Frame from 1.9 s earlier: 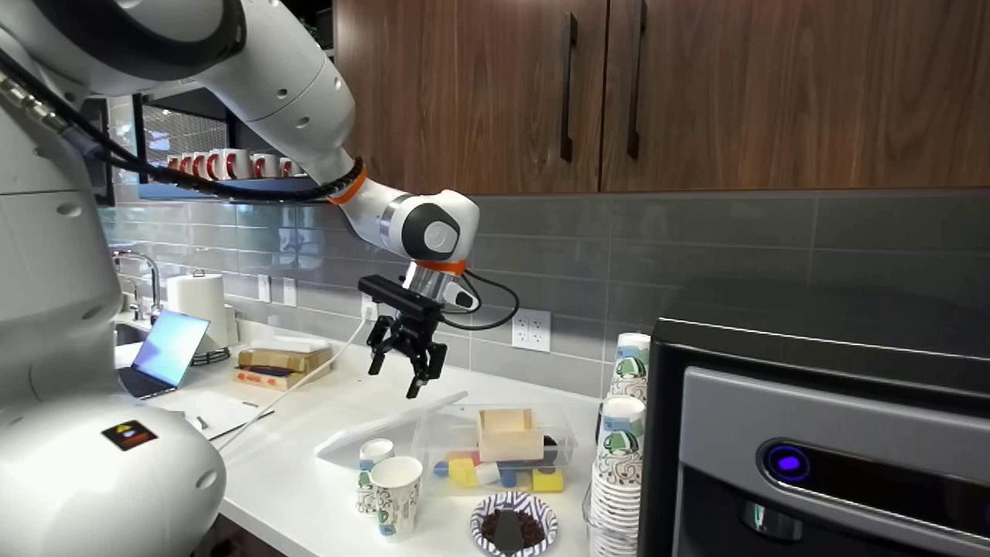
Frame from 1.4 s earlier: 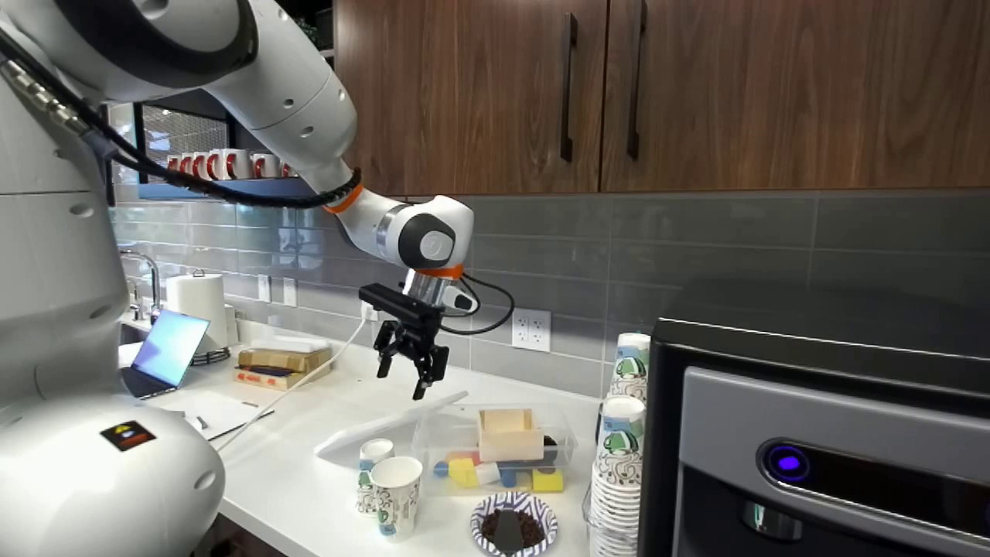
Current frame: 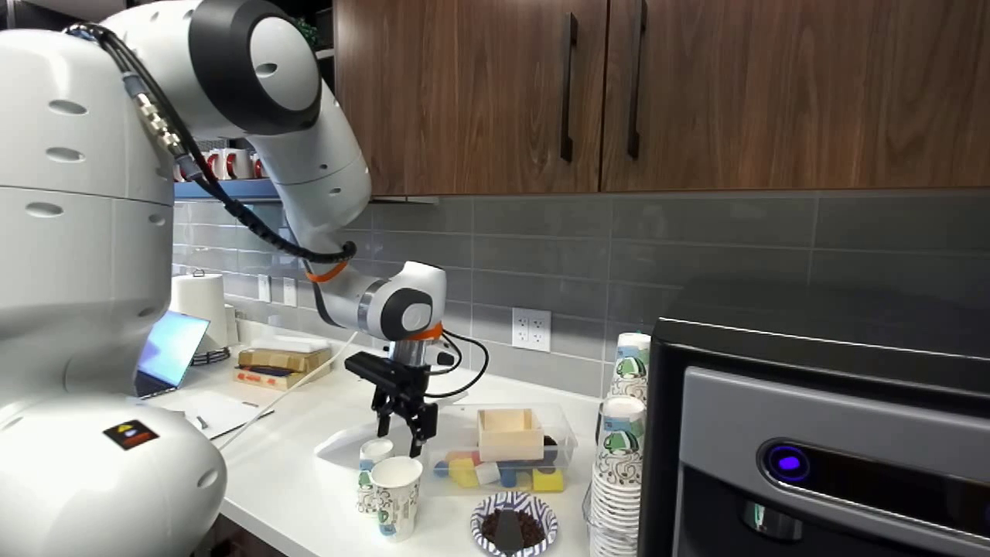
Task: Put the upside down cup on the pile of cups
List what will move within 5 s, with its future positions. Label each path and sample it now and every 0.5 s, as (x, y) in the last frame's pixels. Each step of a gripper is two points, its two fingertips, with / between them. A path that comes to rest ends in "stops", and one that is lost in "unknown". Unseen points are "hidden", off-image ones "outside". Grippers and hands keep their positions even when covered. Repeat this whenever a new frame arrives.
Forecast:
gripper: (415, 456)/(384, 437) (414, 452)/(380, 440) (403, 446)/(366, 437) (402, 448)/(365, 440) (402, 453)/(365, 444) (407, 453)/(370, 444) (409, 454)/(373, 442) (408, 451)/(374, 435) (414, 452)/(381, 433) (411, 460)/(378, 440) (409, 462)/(380, 445)

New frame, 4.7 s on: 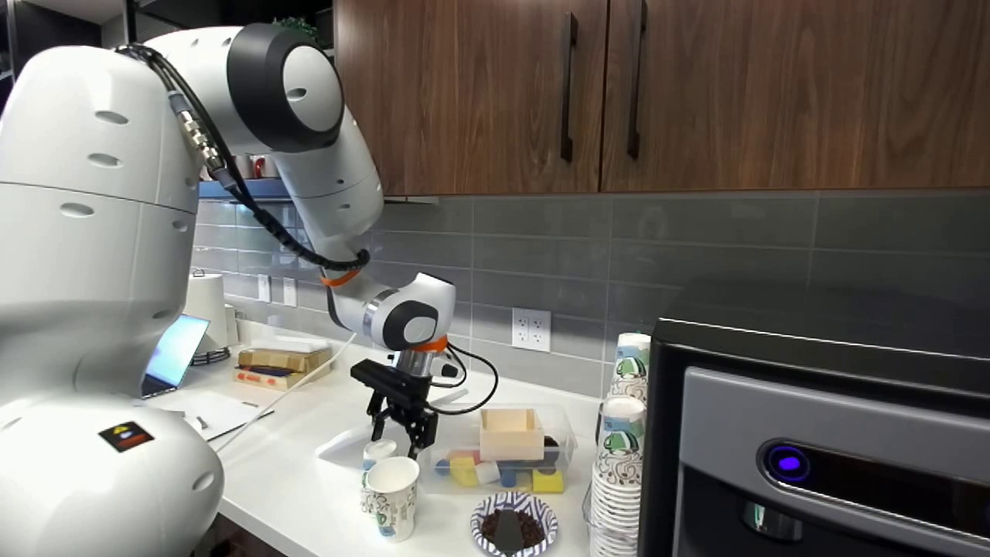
patterned paper cup: (381, 478) (385, 474) (388, 470) (383, 464) (374, 444) (378, 411) (389, 379) (441, 357) (503, 348) (549, 337) (586, 336)
gripper: (411, 462)/(378, 442) (406, 462)/(386, 451) (402, 451)/(400, 450) (399, 449)/(397, 448) (386, 423)/(385, 422) (385, 384)/(383, 384) (390, 359)/(389, 359) (436, 338)/(436, 337) (492, 333)/(492, 331) (537, 319)/(537, 318) (577, 315)/(577, 314)

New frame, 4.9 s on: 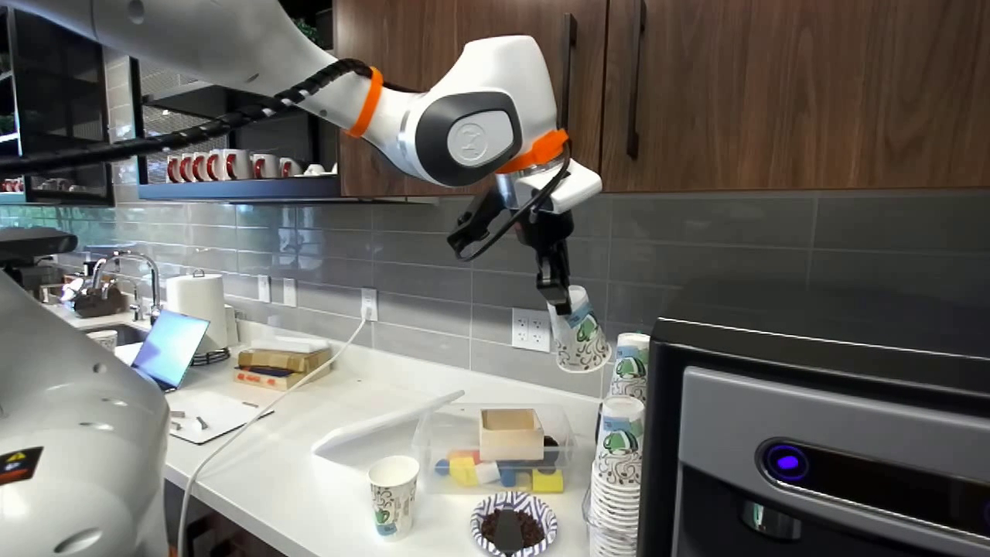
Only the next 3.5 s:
patterned paper cup: (577, 331) (612, 349) (619, 362) (619, 359) (618, 362) (617, 366) (618, 391) (620, 422)
gripper: (565, 314)/(565, 312) (603, 329)/(603, 328) (611, 343)/(611, 342) (612, 338)/(613, 337) (606, 338)/(607, 337) (608, 342)/(609, 341) (615, 346)/(616, 345) (607, 349)/(617, 336)

